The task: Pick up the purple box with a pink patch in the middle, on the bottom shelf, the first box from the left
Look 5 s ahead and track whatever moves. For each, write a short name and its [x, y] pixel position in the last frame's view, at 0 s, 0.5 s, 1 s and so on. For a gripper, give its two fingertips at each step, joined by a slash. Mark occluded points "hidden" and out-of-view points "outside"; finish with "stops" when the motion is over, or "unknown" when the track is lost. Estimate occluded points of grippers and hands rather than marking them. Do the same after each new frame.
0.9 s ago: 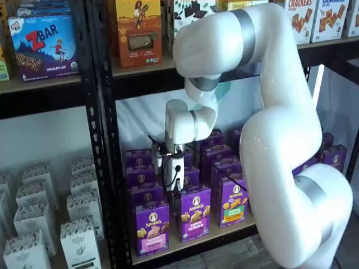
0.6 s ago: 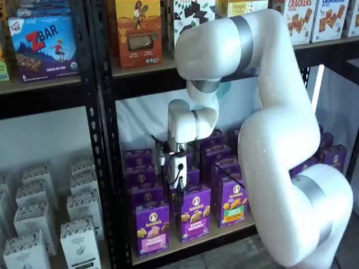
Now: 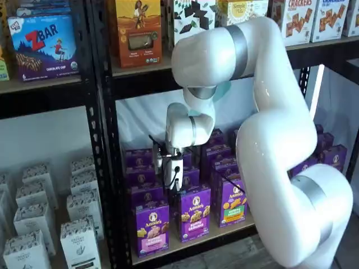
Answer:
purple Annie's box with pink patch: [151, 230] [151, 230] [151, 230] [151, 230] [151, 230] [151, 230] [152, 230] [152, 230] [152, 231] [153, 232] [157, 235]
robot gripper: [176, 207]/[172, 195] [171, 211]/[166, 198] [166, 215]/[162, 202] [164, 220]/[160, 207] [163, 225]/[158, 212] [162, 226]/[158, 215] [161, 226]/[158, 217] [160, 227]/[157, 218] [160, 227]/[157, 219] [160, 227]/[157, 219] [164, 228]/[161, 220]

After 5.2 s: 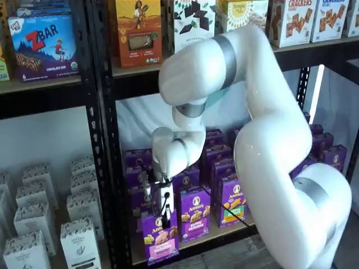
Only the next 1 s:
purple Annie's box with pink patch: [160, 236] [165, 232] [169, 230]
robot gripper: [166, 229]/[163, 221] [173, 224]/[169, 216] [176, 220]/[173, 213]

